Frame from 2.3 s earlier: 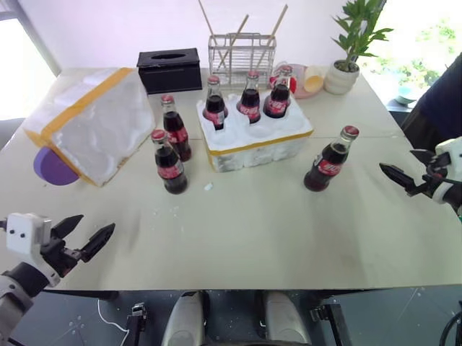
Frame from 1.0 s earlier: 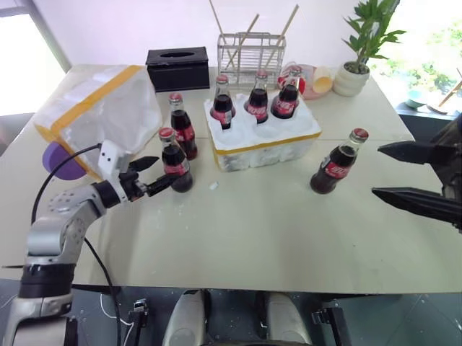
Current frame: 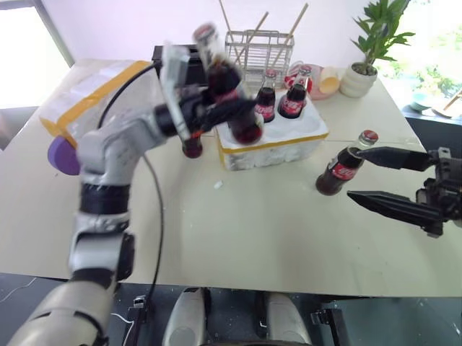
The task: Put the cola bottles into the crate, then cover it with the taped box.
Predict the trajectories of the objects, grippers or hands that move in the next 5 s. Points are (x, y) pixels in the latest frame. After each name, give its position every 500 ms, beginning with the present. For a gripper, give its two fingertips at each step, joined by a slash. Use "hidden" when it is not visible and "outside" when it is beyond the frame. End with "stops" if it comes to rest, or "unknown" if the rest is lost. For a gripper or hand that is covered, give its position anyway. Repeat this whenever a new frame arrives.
glass cola bottle: (230, 88) (262, 89) (284, 115) (272, 118) (273, 118) (274, 118) (274, 118) (274, 118) (274, 118) (271, 117) (267, 117)
glass cola bottle: (188, 126) (188, 126) (188, 125) (185, 125) (186, 125) (193, 124) (208, 121) (224, 118) (232, 122) stops
glass cola bottle: (345, 165) (345, 164) (347, 164) (341, 162) (342, 161) (343, 161) (343, 161) (343, 161) (343, 161) (339, 161) (336, 159)
white foam box with yellow tape and purple handles: (105, 118) (105, 117) (105, 115) (101, 118) (103, 117) (103, 116) (102, 116) (102, 115) (102, 115) (102, 117) (96, 119)
left gripper: (237, 89)/(257, 102) (266, 88)/(284, 99) (282, 115)/(297, 128) (205, 114)/(226, 133) (171, 119)/(193, 136) (186, 118)/(205, 134) (203, 118)/(221, 134) (220, 118)/(236, 134) (219, 107)/(238, 129) (222, 136)/(231, 167) (224, 139)/(234, 170)
right gripper: (355, 154)/(346, 193) (350, 153)/(337, 188) (345, 153)/(329, 184) (338, 154)/(325, 187) (330, 157)/(319, 192) (330, 158)/(318, 193) (333, 160)/(319, 192) (336, 162)/(319, 191) (351, 164)/(327, 185) (362, 180)/(335, 185) (339, 159)/(311, 162)

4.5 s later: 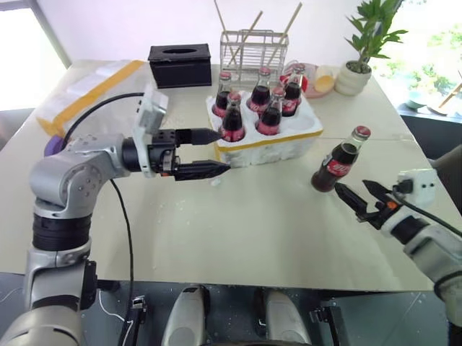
glass cola bottle: (271, 117) (267, 117) (265, 116) (263, 115) (261, 114) (260, 114) (263, 114) stops
glass cola bottle: (232, 122) (230, 122) (227, 121) (224, 121) (221, 121) (220, 121) (223, 121) stops
glass cola bottle: (339, 161) (336, 159) (320, 127) (305, 94) (291, 107) (291, 109) (295, 109) stops
white foam box with yellow tape and purple handles: (102, 117) (96, 119) (92, 119) (88, 120) (85, 121) (85, 121) (89, 119) (92, 116) (110, 59) (194, 29) (254, 41)
left gripper: (222, 136)/(231, 167) (224, 139)/(234, 170) (219, 137)/(232, 167) (214, 134)/(230, 163) (149, 134)/(167, 165) (44, 141)/(60, 170) (20, 143)/(40, 164) (47, 143)/(61, 159) (77, 96)/(87, 109) (148, 53)/(153, 64) (194, 45)/(197, 56)
right gripper: (362, 180)/(335, 185) (339, 159)/(311, 162) (319, 130)/(293, 136) (299, 101)/(275, 109) (331, 87)/(309, 100) (340, 82)/(330, 112) (329, 92)/(324, 132) (336, 96)/(323, 136) (340, 118)/(323, 154) (339, 130)/(321, 160) (339, 126)/(319, 153)

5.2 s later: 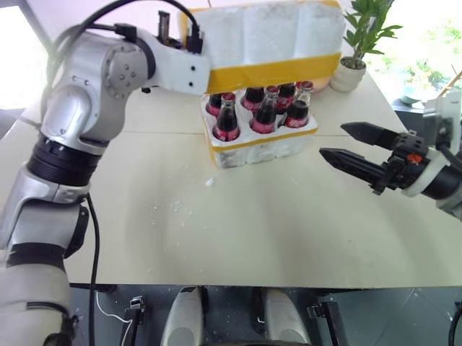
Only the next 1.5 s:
white foam box with yellow tape and purple handles: (263, 45) (265, 66) (261, 80) (257, 96)
left gripper: (200, 45)/(202, 56) (204, 52)/(205, 64) (183, 86)/(188, 104) (157, 128)/(166, 154)
right gripper: (340, 125)/(319, 150) (341, 121)/(318, 144) (346, 124)/(324, 146) (354, 128)/(332, 149)

